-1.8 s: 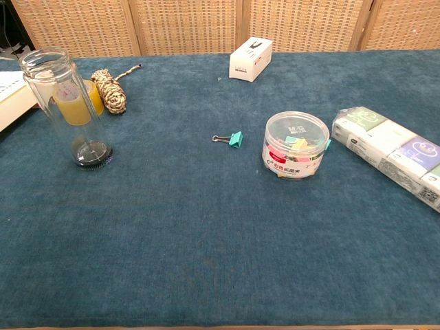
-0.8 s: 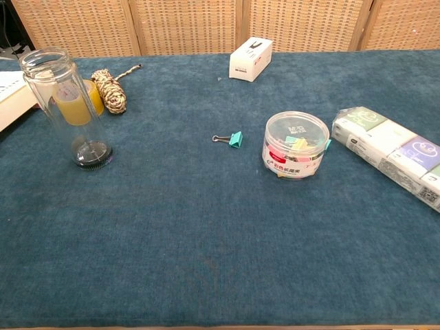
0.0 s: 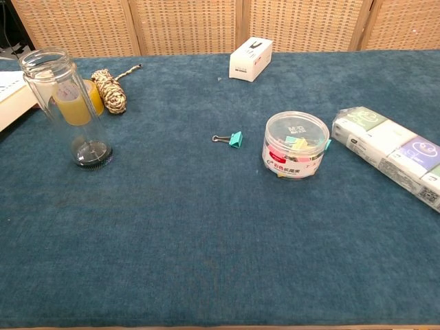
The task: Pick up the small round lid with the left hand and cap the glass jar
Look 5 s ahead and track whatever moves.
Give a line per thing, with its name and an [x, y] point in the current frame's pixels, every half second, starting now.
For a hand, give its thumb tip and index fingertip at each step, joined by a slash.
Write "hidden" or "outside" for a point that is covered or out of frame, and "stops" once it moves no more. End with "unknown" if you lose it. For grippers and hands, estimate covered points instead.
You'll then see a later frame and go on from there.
small round metal lid: hidden hidden hidden hidden hidden hidden hidden hidden [1, 3] [20, 15] [35, 34]
left black robot hand: outside outside outside outside outside outside outside outside outside [22, 7]/[29, 6] [26, 18]/[32, 17]

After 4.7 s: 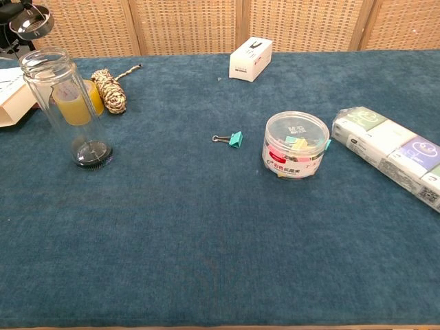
small round metal lid: [32, 23] [36, 41] [41, 53] [45, 60] [47, 65] [47, 65] [47, 65] [47, 65] [47, 66] [49, 69] [49, 70]
left black robot hand: [22, 7]/[29, 6] [29, 26]/[34, 25] [34, 40]/[38, 38] [39, 43]/[49, 45] [24, 37]/[52, 10] outside [0, 93]/[45, 28] [0, 106]/[47, 43] [0, 122]/[50, 58] [7, 129]/[56, 66] [5, 109]/[43, 47]

